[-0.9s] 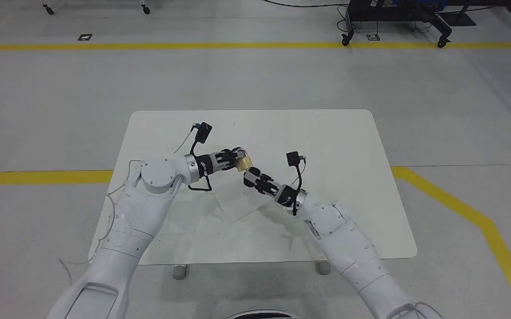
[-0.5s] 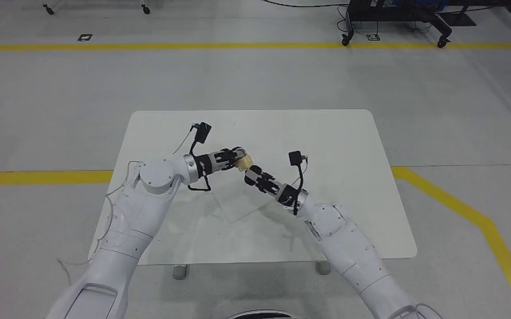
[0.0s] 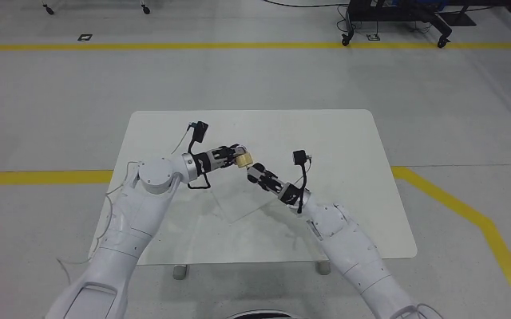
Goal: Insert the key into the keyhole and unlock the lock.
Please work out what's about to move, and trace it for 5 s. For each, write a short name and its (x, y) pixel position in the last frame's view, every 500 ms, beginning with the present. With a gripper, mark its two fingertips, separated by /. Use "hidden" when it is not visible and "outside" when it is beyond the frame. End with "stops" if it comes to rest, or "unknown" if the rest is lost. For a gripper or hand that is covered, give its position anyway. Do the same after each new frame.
brass padlock: (243, 157) (243, 156) (241, 150) (238, 144) (240, 145) (240, 147) (237, 140) stops
small silver key: (250, 168) (250, 166) (248, 160) (246, 154) (248, 154) (248, 155) (243, 148) (245, 151) stops
robot's left gripper: (246, 151)/(246, 151) (248, 151)/(248, 151) (234, 130)/(234, 130) (235, 128)/(235, 127) (244, 141)/(243, 141) (246, 143)/(246, 143) (240, 134)/(240, 134) (241, 134)/(241, 133) (242, 136)/(242, 136) (242, 135)/(242, 135) (238, 132)/(238, 132)
robot's right gripper: (247, 168)/(249, 168) (248, 164)/(248, 164) (255, 157)/(255, 162) (255, 157)/(251, 168) (253, 157)/(253, 157) (248, 154)/(248, 154) (251, 157)/(250, 158) (250, 152)/(248, 156) (247, 153)/(247, 154) (248, 153)/(247, 153) (253, 156)/(253, 156)

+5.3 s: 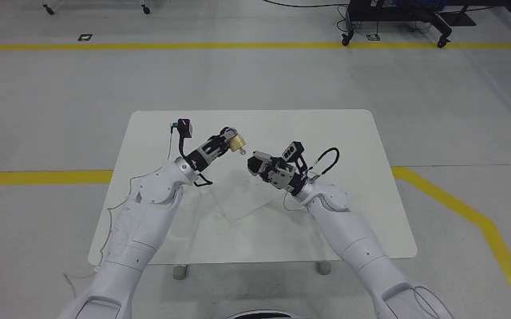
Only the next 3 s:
brass padlock: (235, 140) (239, 143) (238, 148) (238, 149) (240, 164) (245, 172) (247, 171)
small silver key: (242, 151) (245, 154) (246, 158) (247, 158) (245, 174) (248, 182) (251, 180)
robot's left gripper: (237, 131)/(237, 131) (241, 134)/(241, 134) (243, 140)/(244, 140) (239, 139)/(239, 139) (241, 148)/(241, 148) (244, 169)/(255, 164) (201, 133)/(228, 135)
robot's right gripper: (254, 151)/(248, 160) (247, 153)/(240, 163) (241, 158)/(241, 158) (250, 160)/(250, 160) (299, 137)/(273, 158) (324, 137)/(289, 158) (352, 141)/(318, 144)

